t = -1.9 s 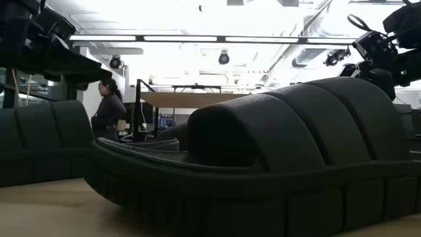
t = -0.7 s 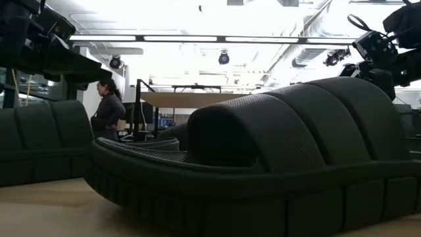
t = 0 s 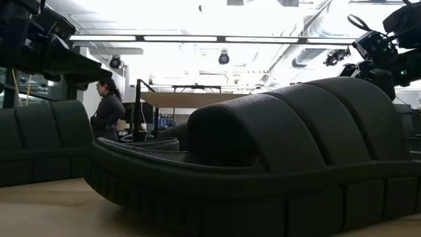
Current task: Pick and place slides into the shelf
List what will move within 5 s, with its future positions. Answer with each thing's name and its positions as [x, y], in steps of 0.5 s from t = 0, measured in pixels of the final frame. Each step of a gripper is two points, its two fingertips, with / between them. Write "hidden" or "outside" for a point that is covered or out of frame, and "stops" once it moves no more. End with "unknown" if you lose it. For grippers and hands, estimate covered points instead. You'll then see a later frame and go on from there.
robot's left gripper: [111, 70]/[101, 63] [111, 70]/[101, 63] [111, 70]/[101, 63] [111, 70]/[101, 63] [111, 70]/[101, 63] [111, 70]/[101, 63] [111, 70]/[101, 63] [111, 70]/[101, 63] [111, 70]/[101, 63] [113, 68]/[105, 62] [116, 50]/[109, 39]

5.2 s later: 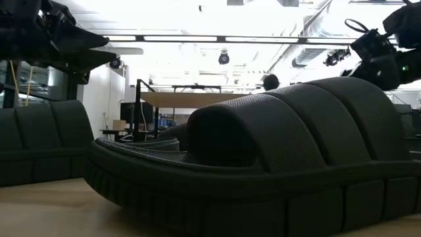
robot's left gripper: [116, 51]/[110, 38] [118, 58]/[117, 48] [111, 66]/[116, 58] [115, 54]/[118, 43] [114, 17]/[114, 3] [115, 4]/outside outside outside outside stops
robot's right gripper: [319, 91]/[314, 92] [318, 91]/[316, 97] [316, 91]/[316, 97] [311, 68]/[312, 76] [314, 32]/[314, 47] outside/[318, 14] outside outside outside outside outside

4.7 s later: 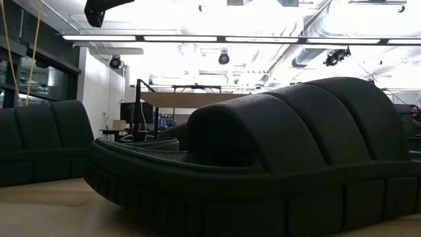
black slide sandal: [266, 161] [266, 161] [266, 161] [266, 161] [266, 161] [266, 161] [266, 161] [265, 158] [263, 155] [235, 126] [224, 91]
robot's right gripper: outside outside outside/[329, 22] outside/[334, 46] [332, 39]/[331, 89] [317, 60]/[316, 115] [263, 77]/[272, 131] [260, 93]/[265, 122] [258, 104]/[258, 105] [222, 87]/[222, 87] [214, 25]/[214, 25]

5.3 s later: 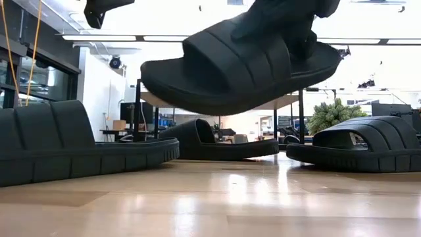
black slide sandal: [239, 68] [253, 61] [228, 19] [226, 5] [214, 7] [205, 10] [198, 14] [190, 23] [191, 22] [191, 19] [191, 16]
robot's left gripper: outside outside outside outside outside outside outside outside/[169, 2] outside/[164, 1] outside outside
robot's right gripper: [234, 38]/[234, 38] [255, 38]/[255, 38] outside outside outside outside outside outside outside outside outside

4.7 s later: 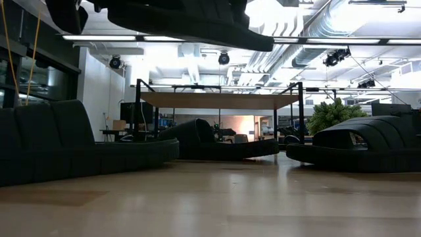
black slide sandal: [191, 18] [190, 15] [191, 14] [194, 21] [188, 28] [187, 31] [191, 29] [193, 33] [190, 36] [189, 36] [186, 33]
robot's left gripper: outside outside outside outside outside outside outside [180, 5]/[180, 5] [176, 8]/[176, 8] [177, 6]/[177, 6] outside
robot's right gripper: outside outside outside outside [206, 1]/[214, 19] outside [202, 1]/[212, 5] outside/[200, 0] [182, 4]/outside [187, 13]/[199, 7] [186, 22]/[198, 14]

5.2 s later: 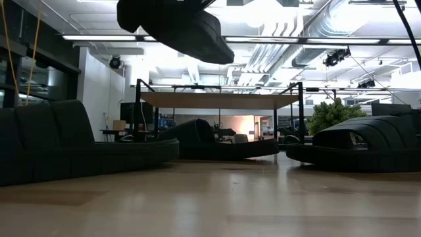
black slide sandal: [184, 30] [183, 33] [185, 35] [187, 37] [188, 38] [189, 38] [202, 20] [216, 16] [231, 13] [245, 10] [246, 11]
robot's right gripper: [187, 21]/[199, 13] [192, 19]/[194, 18] [196, 22]/[196, 22] [195, 23]/[196, 23] [201, 27]/[201, 27] [200, 22]/[200, 22] outside outside outside outside outside

